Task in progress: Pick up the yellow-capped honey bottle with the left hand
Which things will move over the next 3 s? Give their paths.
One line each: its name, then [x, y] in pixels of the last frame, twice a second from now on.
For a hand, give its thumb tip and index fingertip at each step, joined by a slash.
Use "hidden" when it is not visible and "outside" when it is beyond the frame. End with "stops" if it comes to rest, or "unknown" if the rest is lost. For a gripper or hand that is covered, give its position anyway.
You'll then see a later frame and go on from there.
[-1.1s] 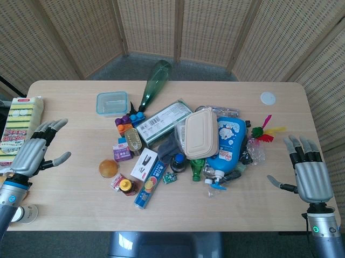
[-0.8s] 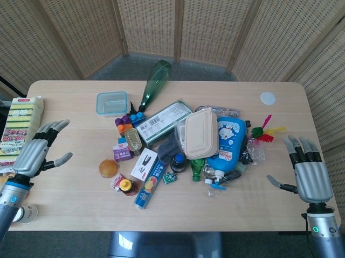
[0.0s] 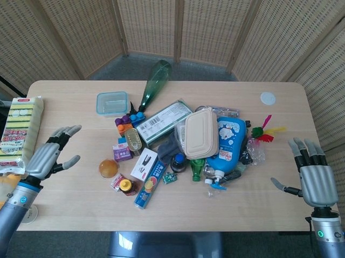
yellow-capped honey bottle: [128, 187] [128, 187] [128, 187] [128, 187] [129, 186] [123, 173] [109, 146]
left hand: [79, 156]/[81, 126] [104, 178]/[108, 148] [126, 198]/[130, 164] [129, 198]/[136, 171] [129, 194]/[139, 178] [126, 184]/[133, 168] [115, 157]/[122, 138]
right hand: [271, 178]/[288, 140] [270, 179]/[287, 141] [272, 181]/[290, 142] [275, 181]/[294, 143] [277, 182]/[296, 143] [274, 181]/[292, 142] [272, 180]/[289, 142]

